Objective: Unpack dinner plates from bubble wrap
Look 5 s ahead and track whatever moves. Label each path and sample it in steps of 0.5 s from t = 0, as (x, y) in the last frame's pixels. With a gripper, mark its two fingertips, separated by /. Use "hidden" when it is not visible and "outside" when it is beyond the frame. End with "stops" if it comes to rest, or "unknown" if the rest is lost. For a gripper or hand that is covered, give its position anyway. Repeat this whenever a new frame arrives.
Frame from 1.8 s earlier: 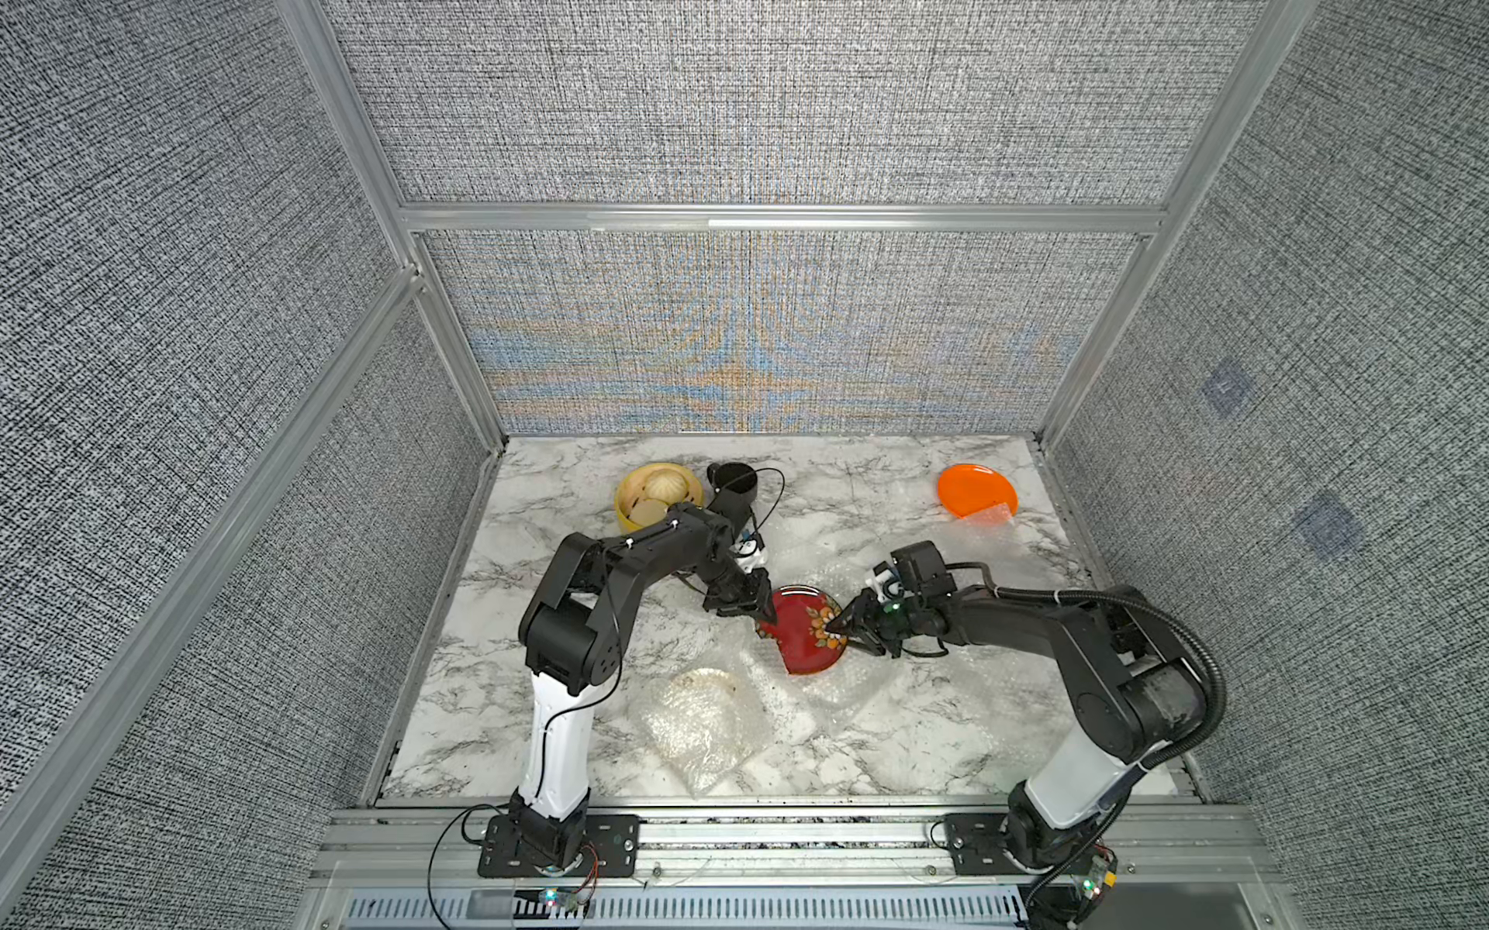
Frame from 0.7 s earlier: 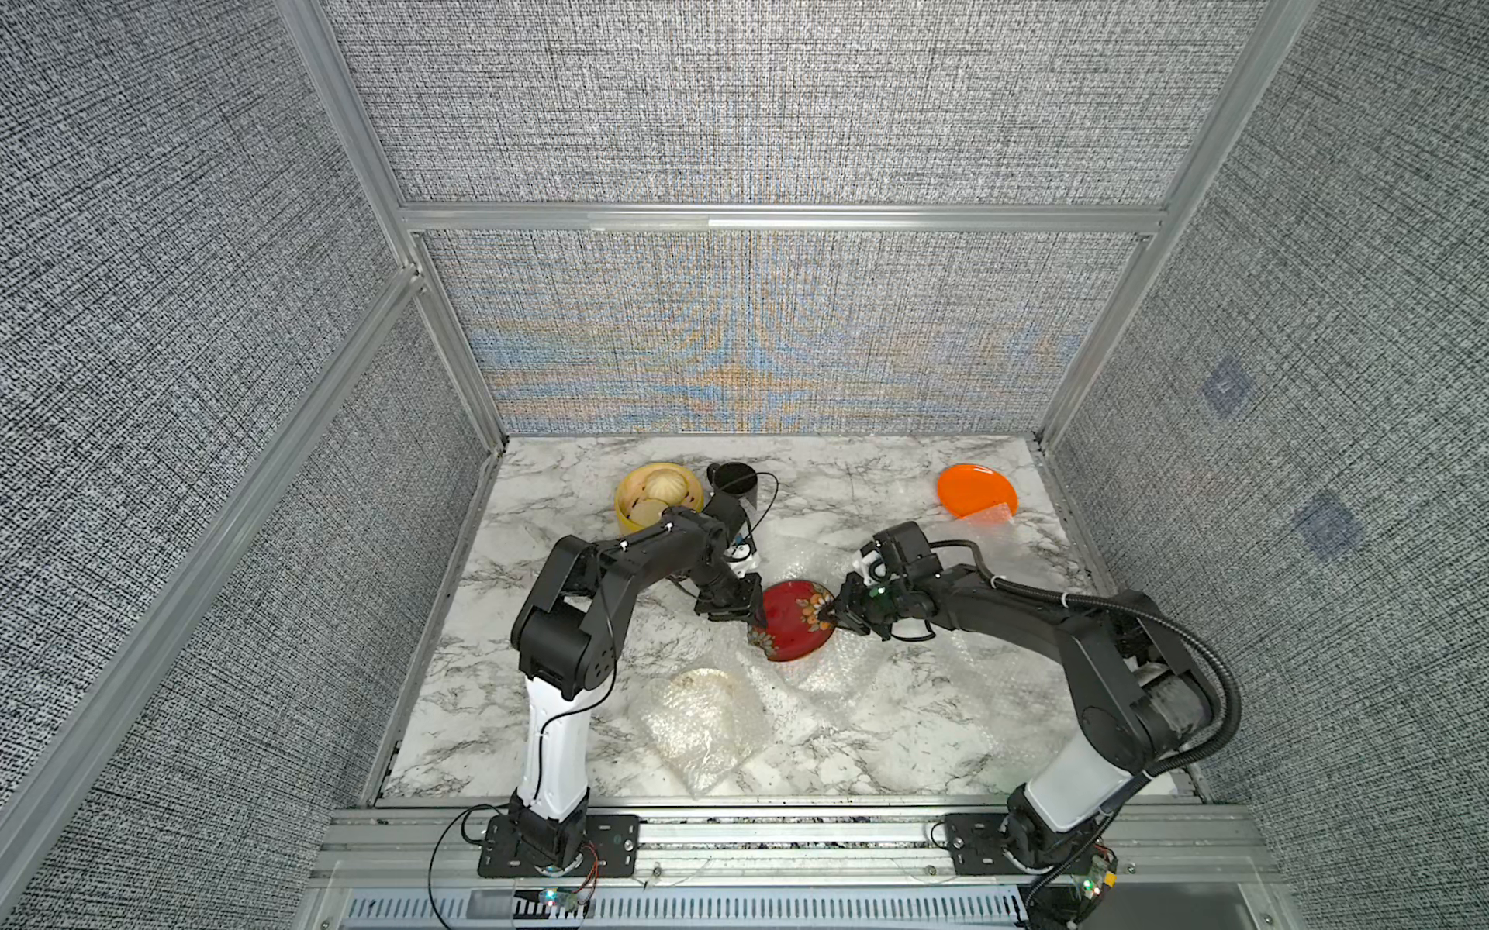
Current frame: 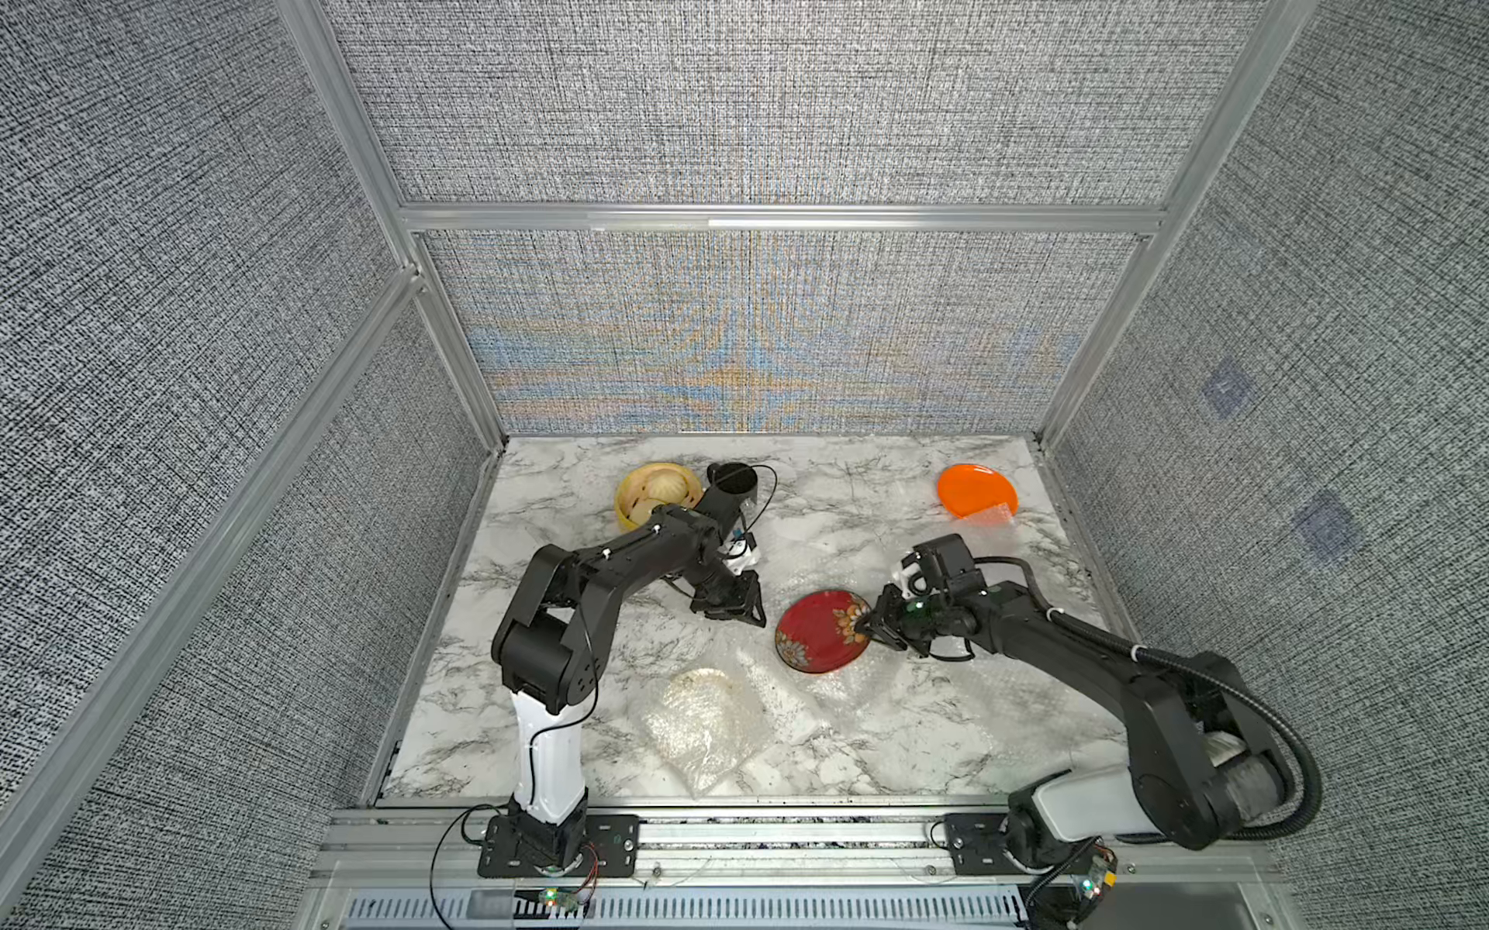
red floral plate: (824, 630) (869, 593) (927, 533) (968, 499) (985, 492) (981, 491) (977, 489) (972, 483) stops
robot's left gripper: (745, 625)/(763, 625) (747, 612)/(766, 612) (747, 599)/(770, 598) (745, 596)/(773, 593) (742, 587)/(775, 585) (741, 586)/(775, 584) (742, 583)/(777, 581) (741, 580)/(776, 578) (743, 576)/(778, 573) (744, 559)/(780, 556) (728, 567)/(765, 566)
robot's right gripper: (856, 628)/(858, 629) (900, 599)/(901, 601) (961, 535)/(962, 537) (1012, 515)/(1013, 518) (1013, 510)/(1014, 512) (1007, 508)/(1008, 510) (1004, 500)/(1004, 503) (996, 497)/(997, 499) (990, 485)/(994, 502) (994, 475)/(1003, 502) (901, 491)/(919, 513)

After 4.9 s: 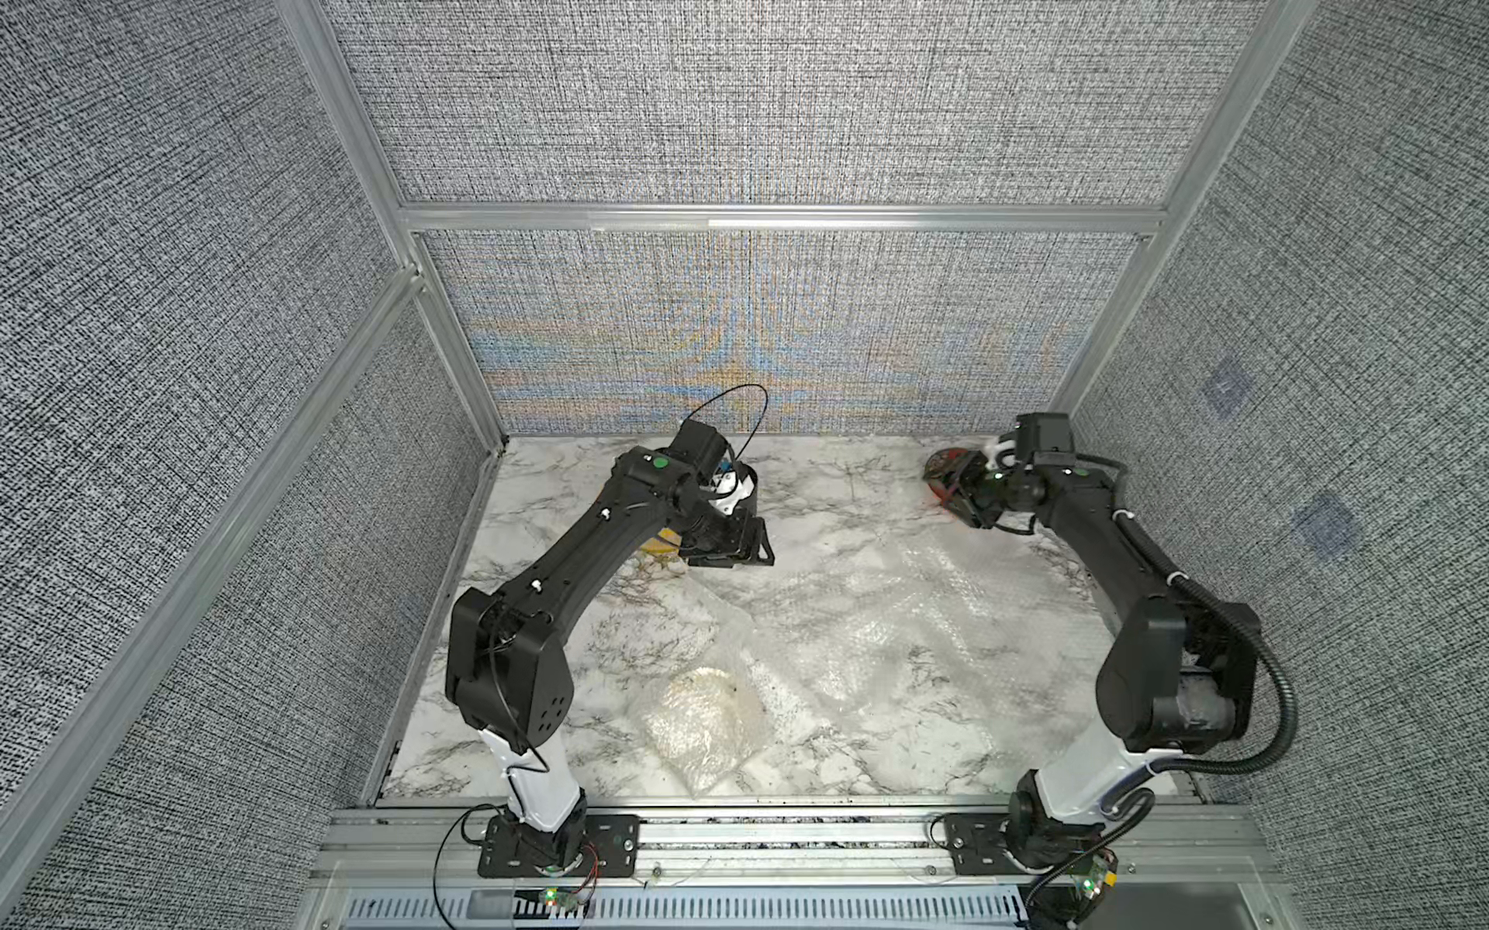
clear bubble wrap sheet: (812, 658) (812, 658) (812, 658) (827, 605) (846, 563) (872, 549) (884, 535) stops
cream plate: (703, 716) (703, 716) (703, 716) (703, 716) (703, 716) (703, 716) (703, 716) (703, 716) (728, 707) (753, 698) (769, 694)
clear bubble wrap sheet: (703, 725) (703, 725) (703, 725) (703, 725) (703, 725) (703, 725) (703, 725) (703, 725) (728, 716) (753, 706) (769, 701)
robot's left gripper: (734, 563)/(771, 561) (683, 611)/(727, 611) (685, 621)/(728, 620) (675, 619)/(718, 619) (675, 616)/(718, 615) (665, 630)/(710, 627) (649, 667)/(695, 658) (638, 722)/(683, 697) (655, 736)/(692, 703) (716, 708)/(753, 680) (706, 689)/(748, 665)
robot's right gripper: (926, 476)/(942, 500) (876, 637)/(906, 660) (869, 673)/(898, 695) (873, 599)/(874, 600) (931, 550)/(931, 550) (942, 493)/(975, 510) (830, 607)/(859, 618) (756, 674)/(781, 680) (760, 690)/(783, 697) (799, 700)/(822, 704) (835, 743)/(854, 714)

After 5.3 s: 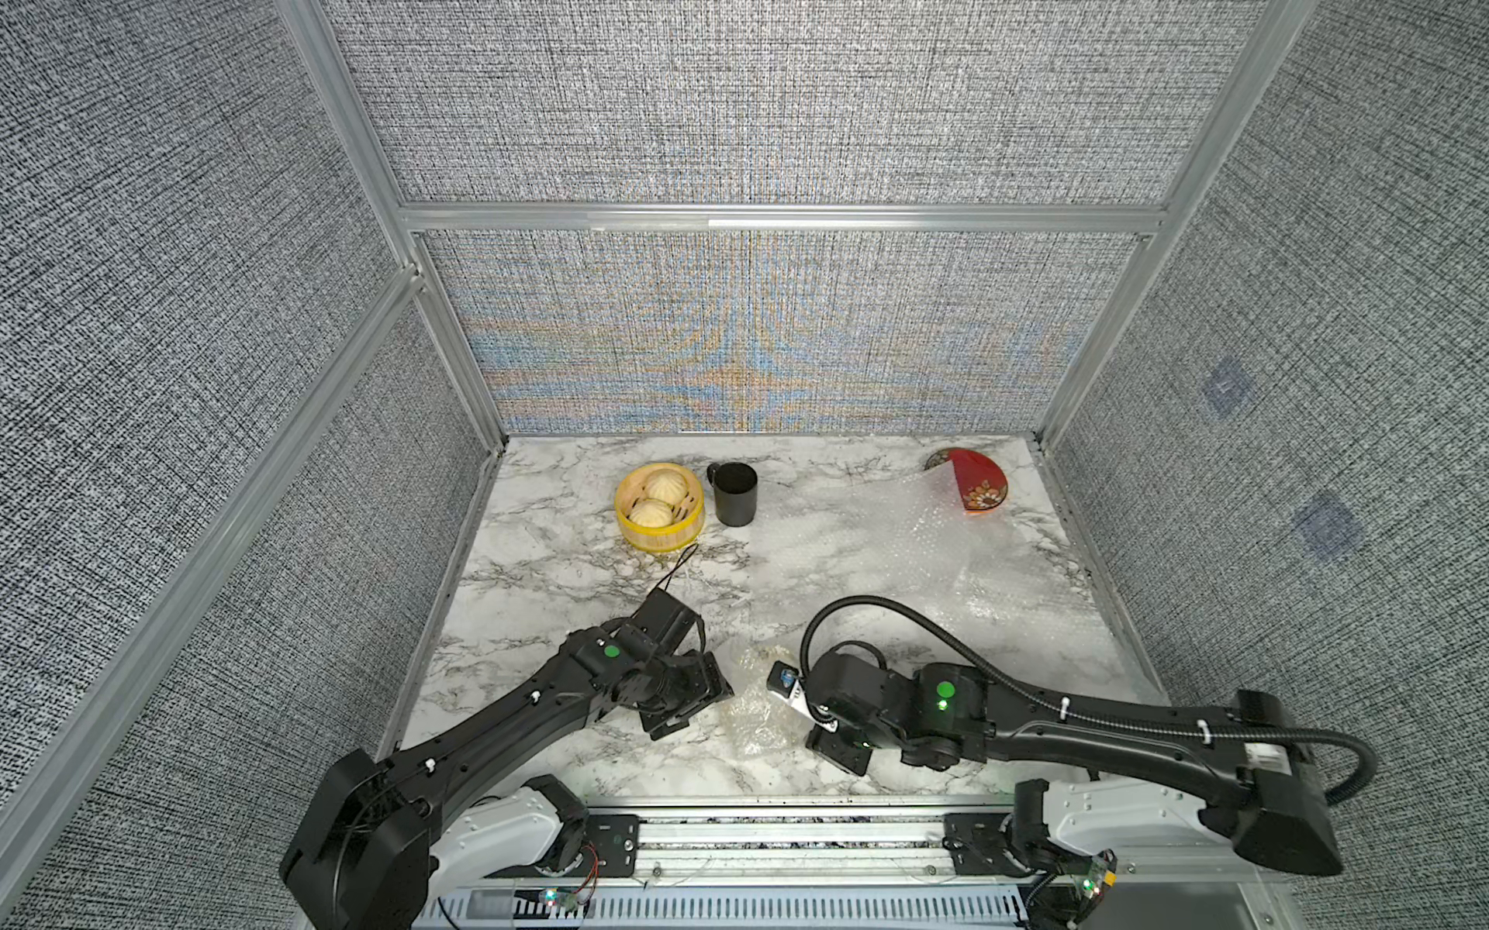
cream plate: (770, 695) (768, 695) (770, 696) (780, 696) (800, 691) stops
clear bubble wrap sheet: (770, 702) (768, 702) (771, 703) (783, 702) (803, 697) stops
robot's left gripper: (689, 720)/(730, 694) (701, 719)/(741, 693) (707, 720)/(749, 697) (720, 718)/(763, 698) (730, 711)/(773, 693) (729, 712)/(772, 696) (730, 712)/(773, 696) (741, 682)/(786, 668) (779, 682)/(826, 676) (792, 682)/(836, 678) (793, 685)/(835, 681)
robot's right gripper: (808, 740)/(822, 705) (789, 742)/(800, 709) (791, 730)/(798, 713) (834, 683)/(834, 682) (824, 698)/(851, 676) (813, 684)/(846, 664) (808, 678)/(847, 656) (852, 703)/(881, 700) (839, 715)/(858, 721) (837, 707)/(852, 711) (828, 697)/(829, 697)

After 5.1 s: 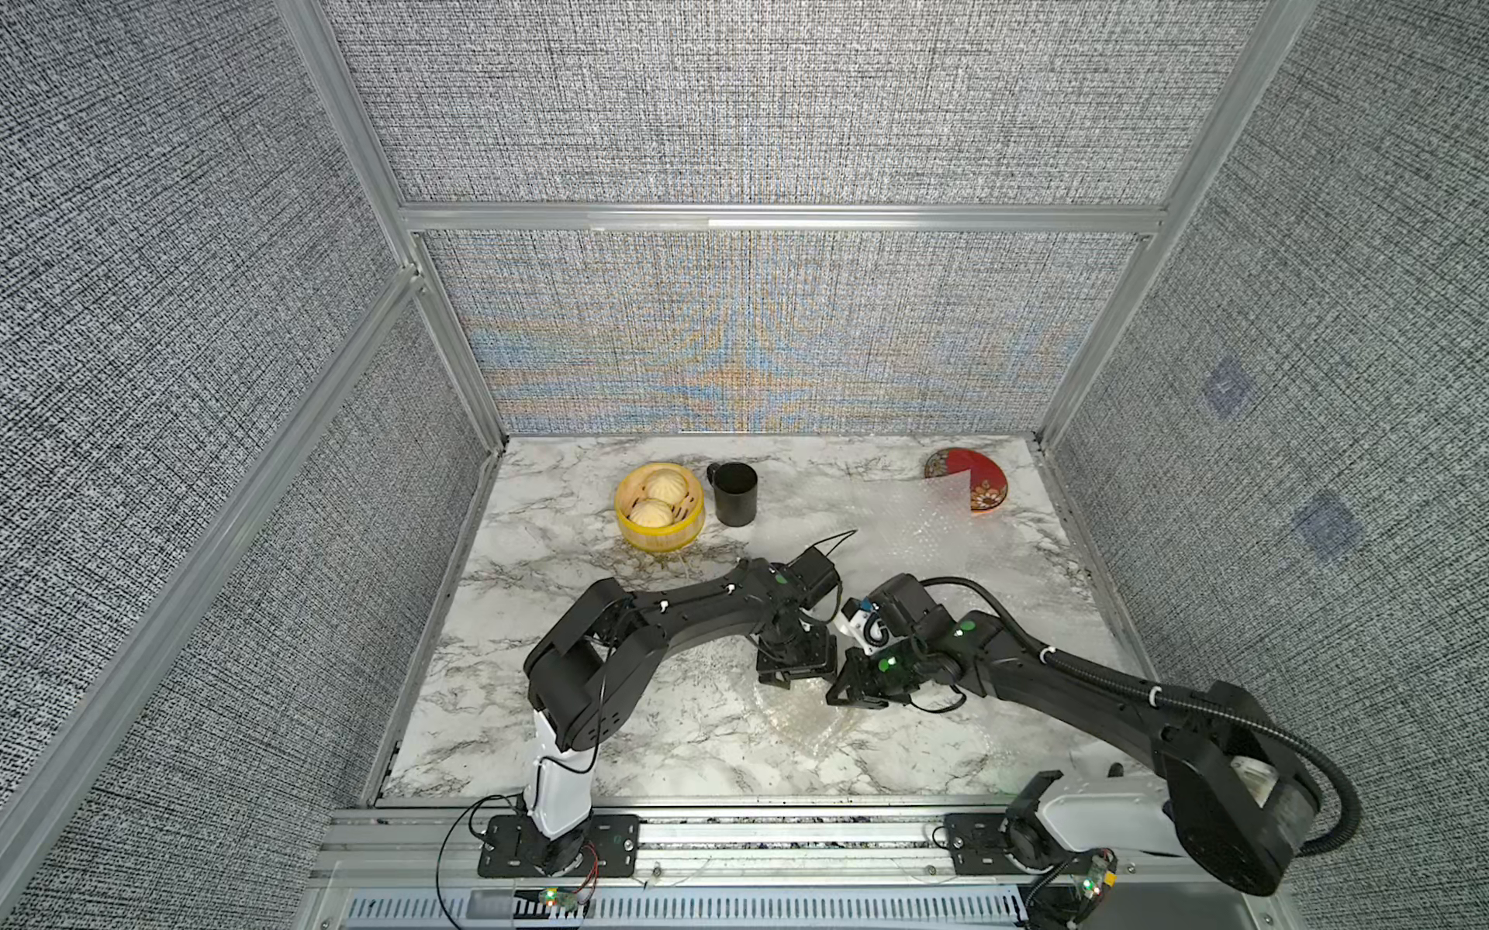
robot's left gripper: (792, 686)/(835, 683) (793, 691)/(834, 687) (807, 668)/(851, 662) (798, 669)/(840, 667) (813, 674)/(816, 674) (813, 678)/(814, 678) (801, 686)/(812, 685) (809, 686)/(821, 685) (794, 670)/(829, 668) (778, 677)/(815, 676) (723, 694)/(771, 689)
robot's right gripper: (826, 700)/(827, 700) (802, 713)/(812, 711) (843, 711)/(862, 712) (828, 701)/(847, 703) (820, 702)/(836, 703) (831, 702)/(845, 702) (824, 705)/(824, 705) (824, 715)/(836, 711) (853, 691)/(880, 694) (855, 674)/(887, 674) (887, 722)/(896, 720)

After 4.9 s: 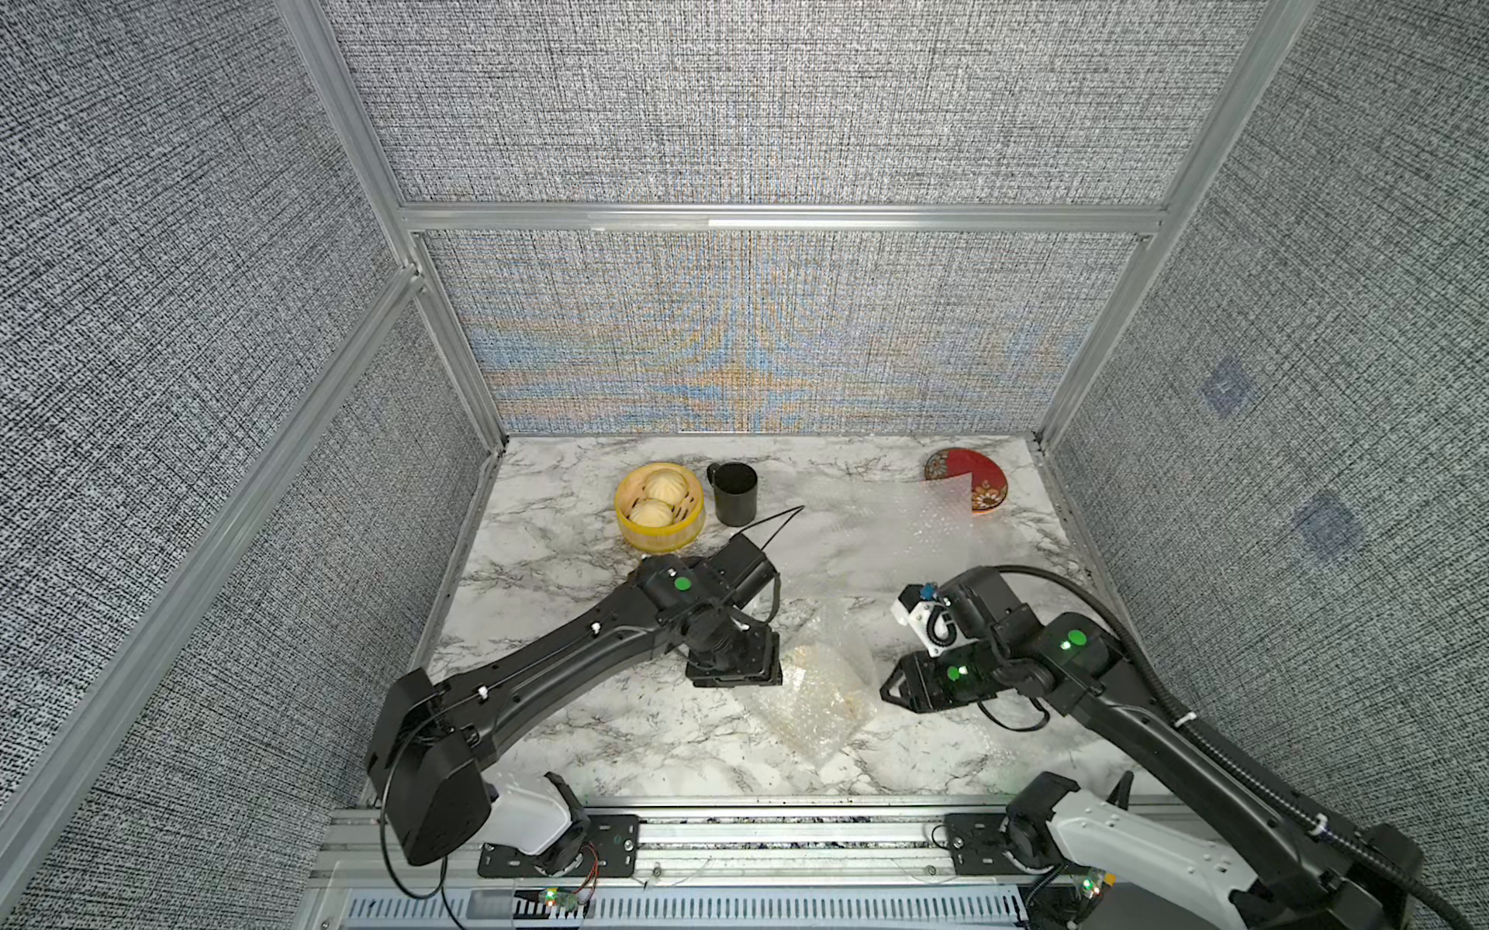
robot's left gripper: (737, 682)/(780, 680) (710, 723)/(758, 703) (715, 723)/(761, 698) (720, 720)/(756, 689) (703, 714)/(736, 680) (698, 709)/(736, 678) (686, 700)/(724, 669) (678, 712)/(720, 682) (696, 730)/(731, 694) (721, 723)/(748, 694) (721, 661)/(722, 660)
robot's right gripper: (882, 694)/(900, 691) (862, 712)/(870, 714) (863, 656)/(876, 660) (875, 727)/(890, 732) (857, 731)/(870, 736) (838, 727)/(851, 730) (785, 746)/(800, 745) (749, 727)/(774, 722) (809, 677)/(834, 677) (825, 675)/(851, 676) (830, 677)/(857, 679)

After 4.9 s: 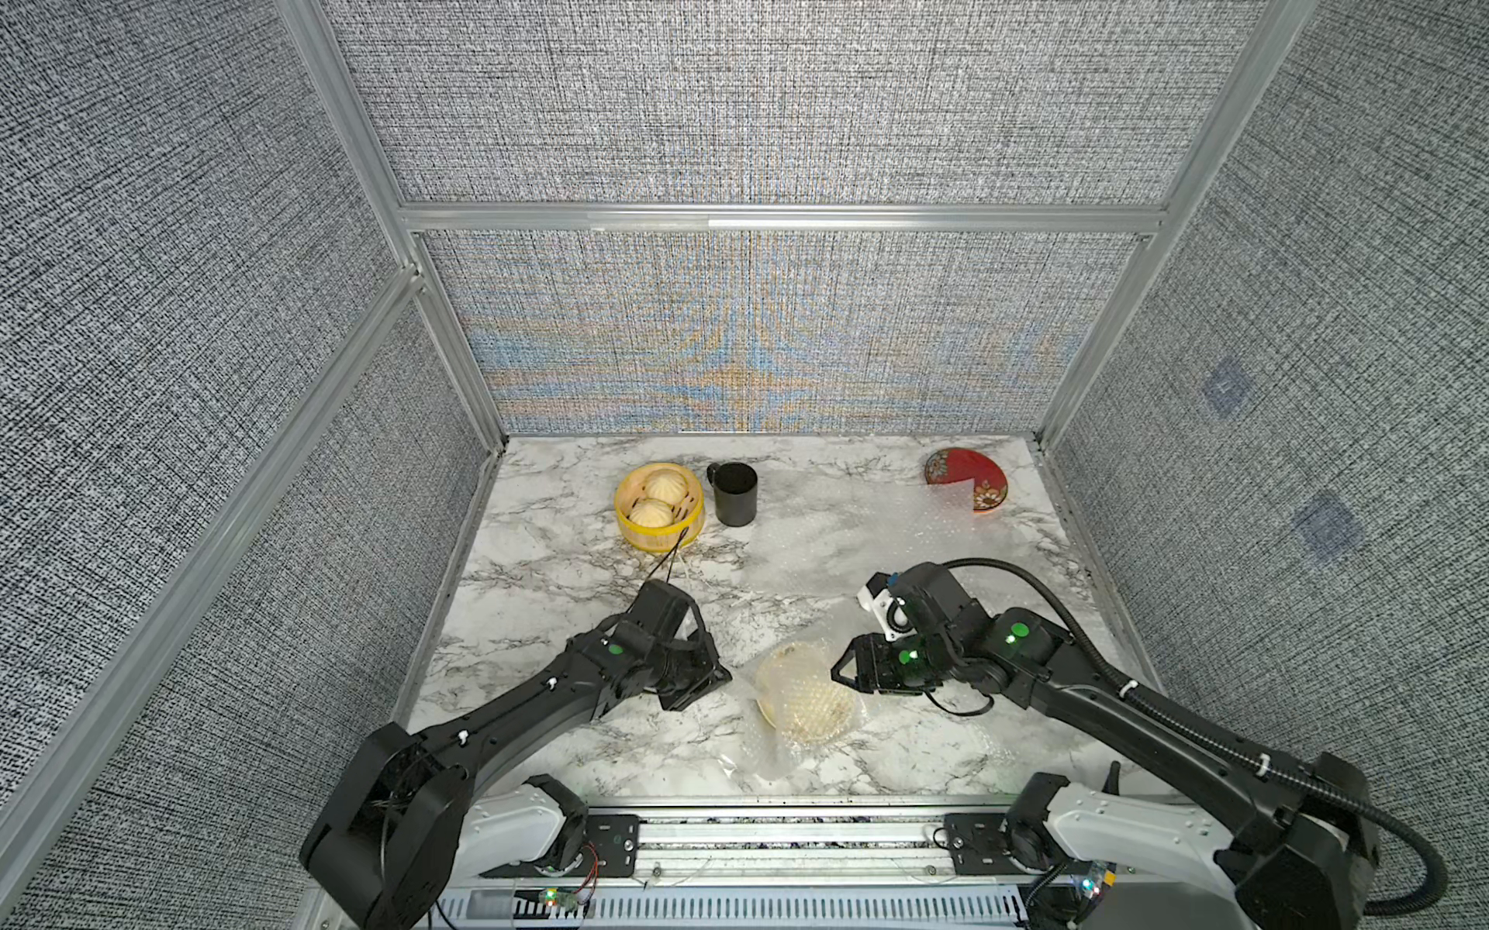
cream plate: (805, 693) (765, 674) (768, 674) (768, 674) (766, 674) (747, 664) (716, 647) (698, 646) stops
clear bubble wrap sheet: (796, 700) (758, 684) (754, 679) (762, 679) (766, 677) (750, 664) (720, 644) (720, 643) (729, 661) (739, 683) (747, 700)
robot's left gripper: (728, 678)/(729, 677) (694, 631)/(724, 621) (690, 629)/(728, 614) (690, 661)/(725, 645) (713, 684)/(716, 682) (708, 685)/(709, 684) (696, 710)/(697, 710) (697, 728)/(703, 724) (740, 699)/(773, 688) (669, 666)/(715, 657) (639, 670)/(704, 672)
robot's right gripper: (833, 674)/(860, 676) (812, 672)/(837, 674) (785, 662)/(804, 666) (820, 648)/(840, 654) (858, 737)/(880, 742) (827, 718)/(846, 725) (753, 624)/(769, 628) (787, 638)/(810, 642) (852, 660)/(876, 665) (794, 627)/(817, 632) (773, 692)/(797, 697)

